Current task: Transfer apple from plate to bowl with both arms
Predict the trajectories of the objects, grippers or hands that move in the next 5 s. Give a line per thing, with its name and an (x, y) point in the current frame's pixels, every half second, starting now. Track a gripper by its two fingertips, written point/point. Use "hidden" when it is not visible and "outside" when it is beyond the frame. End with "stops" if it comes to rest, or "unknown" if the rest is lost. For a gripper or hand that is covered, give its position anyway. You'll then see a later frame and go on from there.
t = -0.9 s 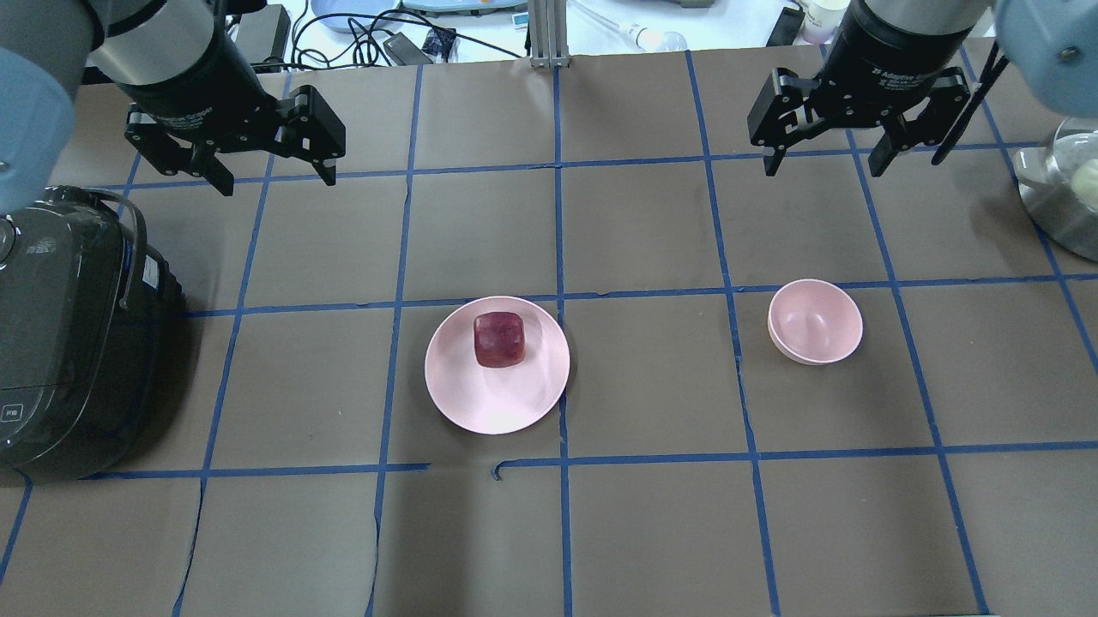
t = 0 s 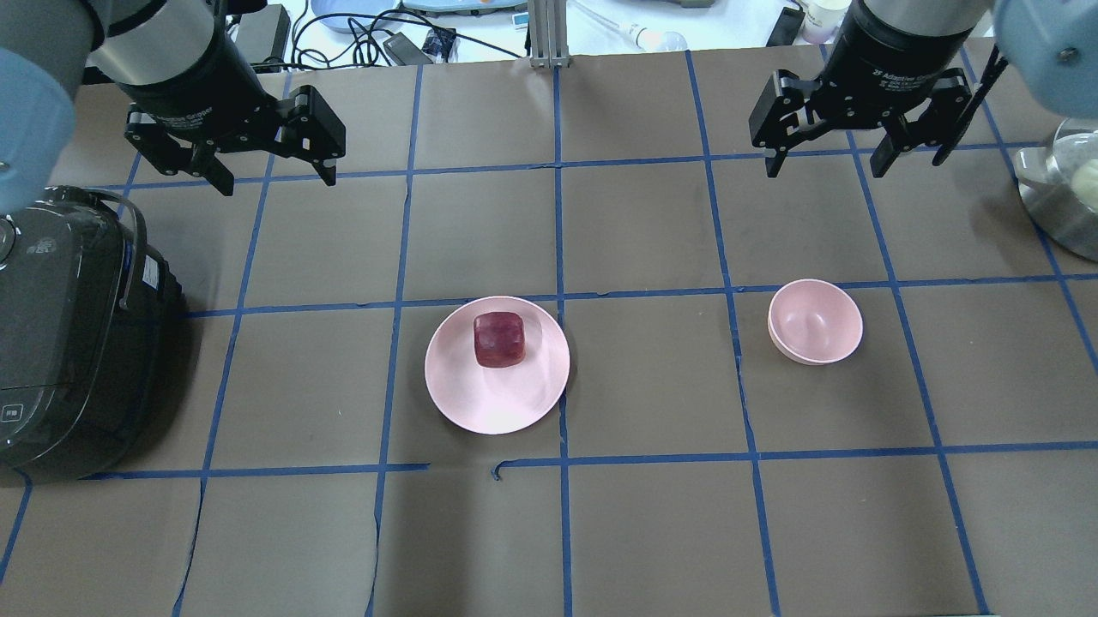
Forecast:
small pink bowl: (815, 322) (815, 322) (815, 322) (815, 322) (815, 322) (815, 322) (815, 322) (815, 322) (815, 322) (809, 320) (770, 307)
robot's left gripper: (237, 188)/(330, 178) (236, 188)/(329, 178) (235, 187)/(329, 177) (231, 182)/(325, 173) (240, 185)/(332, 174) (335, 210)/(419, 198) (426, 272)/(500, 262) (462, 321)/(529, 319) (473, 329)/(536, 331) (476, 335)/(529, 339) (479, 322)/(525, 325)
robot's right gripper: (776, 170)/(872, 170) (777, 170)/(873, 170) (777, 171)/(873, 171) (777, 170)/(872, 170) (787, 165)/(882, 166) (874, 194)/(961, 196) (890, 255)/(965, 262) (850, 303)/(915, 311) (826, 315)/(882, 325) (844, 322)/(859, 324) (802, 316)/(805, 316)

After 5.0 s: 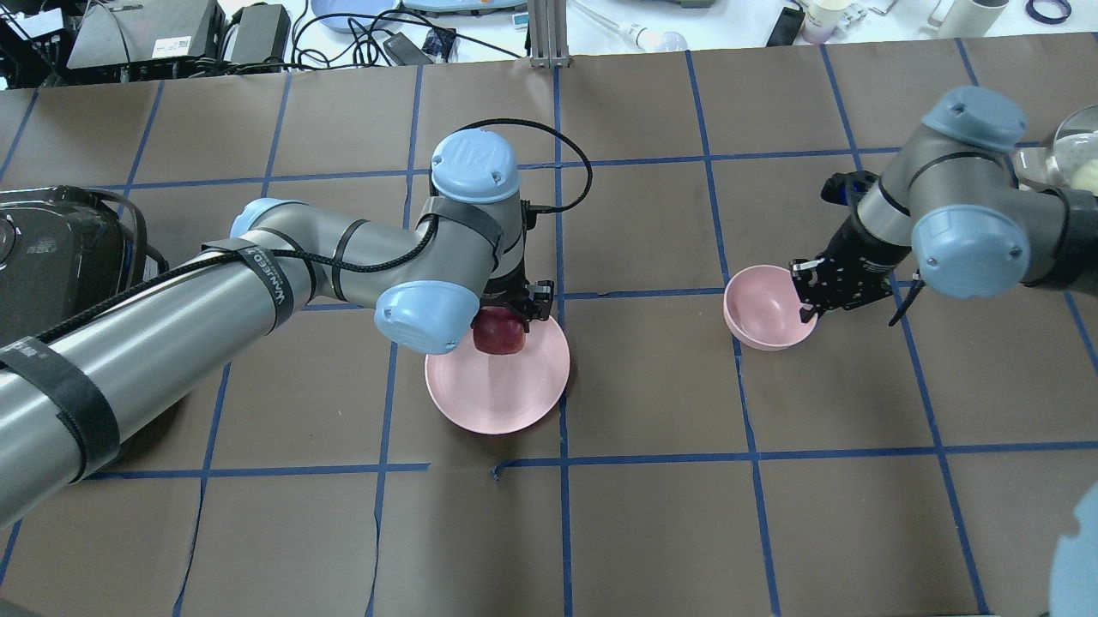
red apple: (499, 329) (505, 295) (527, 282) (581, 287) (627, 313) (666, 338) stops
small pink bowl: (770, 307) (683, 323) (663, 333) stops
robot's left gripper: (479, 322)/(525, 325) (482, 291)/(530, 291) (508, 279)/(556, 269) (560, 288)/(607, 270) (630, 325)/(676, 301) (639, 347)/(682, 325) (632, 345)/(691, 316) (611, 316)/(683, 296) (510, 284)/(599, 272) (326, 223)/(419, 210) (253, 198)/(347, 193)
robot's right gripper: (802, 316)/(805, 316) (722, 331)/(725, 332) (692, 330)/(715, 334) (721, 276)/(787, 280) (788, 235)/(862, 242) (825, 211)/(906, 221) (834, 209)/(916, 219) (839, 200)/(922, 211) (841, 181)/(930, 191) (803, 182)/(893, 186) (791, 184)/(881, 187)

